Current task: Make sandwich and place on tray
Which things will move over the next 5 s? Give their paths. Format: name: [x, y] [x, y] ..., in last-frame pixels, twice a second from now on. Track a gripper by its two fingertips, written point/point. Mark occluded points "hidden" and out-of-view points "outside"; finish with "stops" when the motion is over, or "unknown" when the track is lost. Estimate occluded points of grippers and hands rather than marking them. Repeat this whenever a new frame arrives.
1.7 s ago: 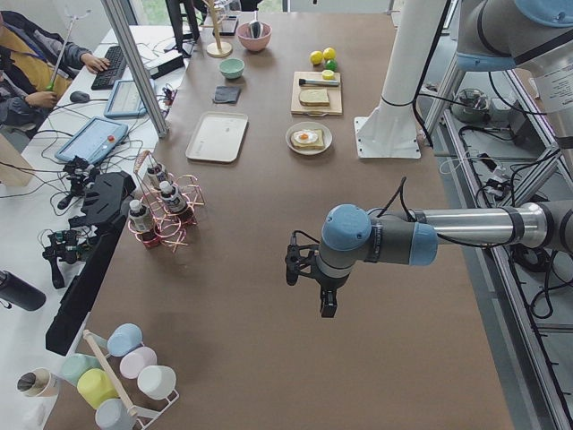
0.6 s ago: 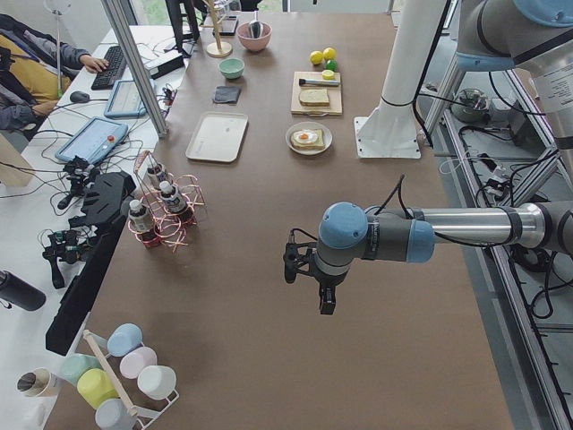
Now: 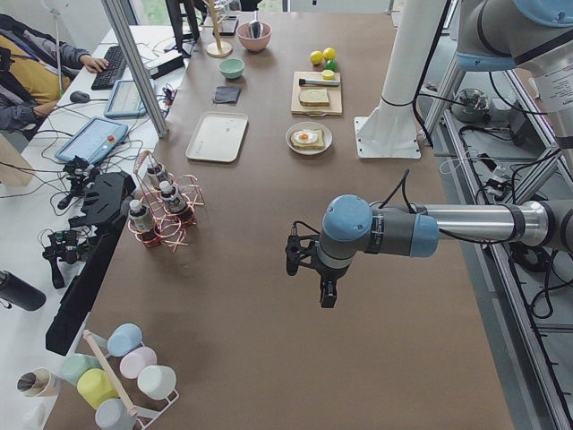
robot's left gripper: [323, 301]/[324, 268] [323, 300]/[324, 268] [323, 298]/[324, 265] [322, 295]/[324, 263] [320, 294]/[324, 261] [323, 289]/[326, 256] [322, 288]/[325, 256] [316, 294]/[320, 262] [309, 298]/[314, 265] stops
robot's right gripper: [315, 5]/outside [315, 6]/outside [315, 7]/[314, 1] [315, 7]/[313, 2] [313, 9]/[311, 3] [309, 13]/[307, 8] [302, 31]/[301, 27] [298, 49]/[298, 45] [306, 71]/[306, 66] [315, 89]/[315, 84] [316, 94]/[316, 89]

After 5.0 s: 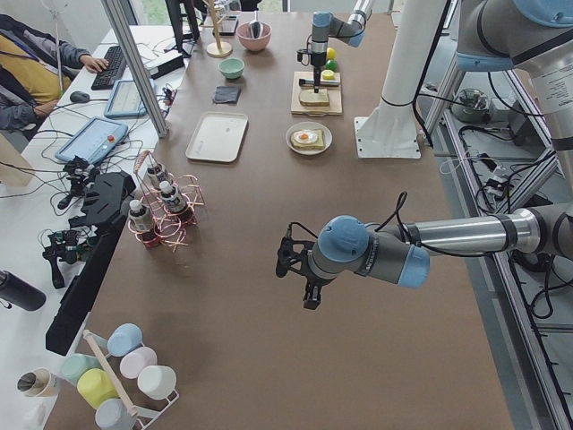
plain bread slice: [314, 97] [314, 97] [314, 98] [311, 98] [308, 101] [309, 107] [315, 120] [313, 125] [310, 130] stops
robot's right gripper: [316, 94]/[316, 89] [314, 94]/[314, 89] [313, 95]/[313, 92] [313, 92]/[313, 91] [307, 91]/[307, 91] [309, 98]/[309, 98] [315, 112]/[315, 112] [313, 119]/[313, 119] [310, 121]/[310, 121] stops

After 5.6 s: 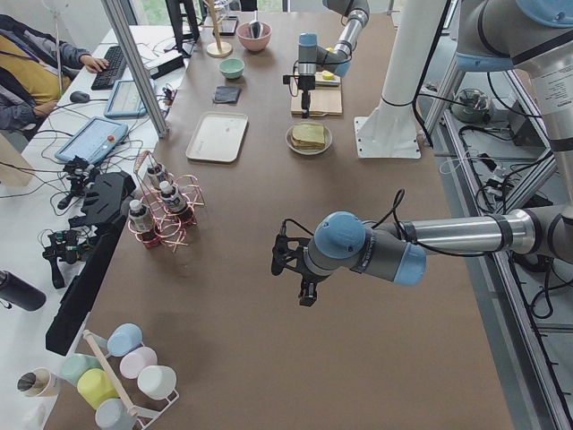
robot's left gripper: [301, 296]/[306, 263] [291, 280]/[298, 249] [291, 262]/[297, 233] [291, 237]/[295, 211] [289, 209]/[292, 185] [296, 186]/[298, 165] [305, 169]/[306, 150] [315, 160]/[316, 145] [315, 159]/[316, 148] stops
robot's right gripper: [304, 120]/[306, 118] [286, 105]/[289, 102] [280, 79]/[281, 76] [287, 53]/[286, 49] [292, 41]/[291, 36] [296, 31]/[294, 25] [300, 28]/[297, 21] stops

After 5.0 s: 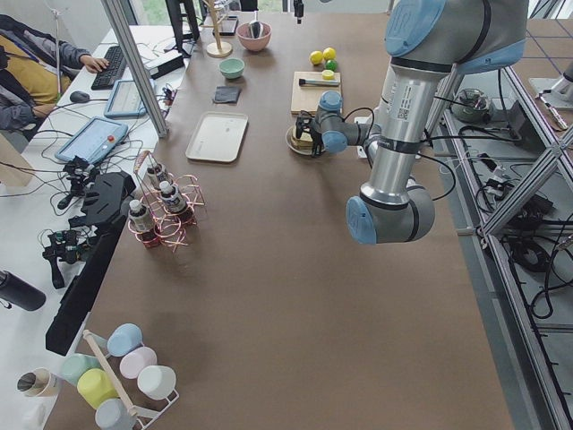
plain bread slice: [308, 133] [308, 133] [306, 132] [302, 128] [294, 122] [270, 119] [237, 119] [228, 122] [221, 125] [215, 128] [214, 128]
round white plate: [309, 138] [309, 138] [307, 137] [303, 133] [295, 127] [270, 123] [237, 124] [228, 127] [221, 131] [215, 133] [214, 133]
bread slice with fried egg: [308, 139] [308, 139] [306, 137] [302, 134] [294, 127] [270, 124] [237, 124] [228, 128] [220, 131] [214, 134] [214, 134]
robot's left gripper: [313, 158]/[314, 151] [312, 157]/[312, 151] [307, 154]/[307, 153] [304, 150]/[304, 149] [298, 144]/[298, 143] [271, 140]/[271, 139] [240, 140]/[240, 139] [227, 148]/[227, 148] [220, 147]/[220, 147] [216, 148]/[216, 147] [216, 150]/[217, 137]

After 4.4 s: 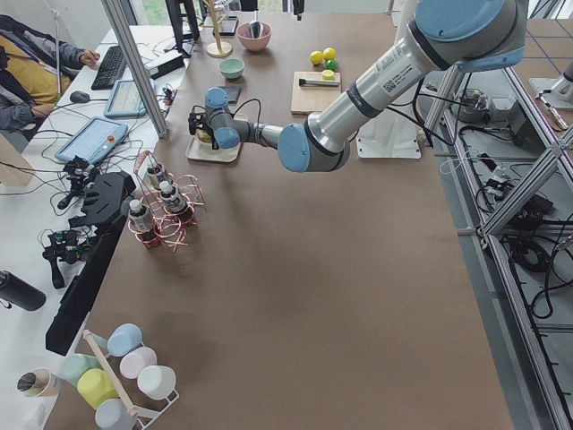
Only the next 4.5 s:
robot's left gripper: [216, 148]/[216, 147] [215, 149]/[216, 139] [235, 152]/[235, 133] [261, 165]/[263, 145] [263, 222]/[275, 201] [278, 291]/[292, 263] [298, 321]/[309, 290] [300, 318]/[308, 285] [298, 306]/[305, 274] [300, 305]/[307, 274]
robot's right gripper: [300, 21]/[296, 16] [299, 21]/[296, 16] [299, 21]/[295, 15] [298, 20]/[295, 14] [297, 17]/[294, 10] [299, 12]/[296, 4] [302, 8]/[299, 1] stops

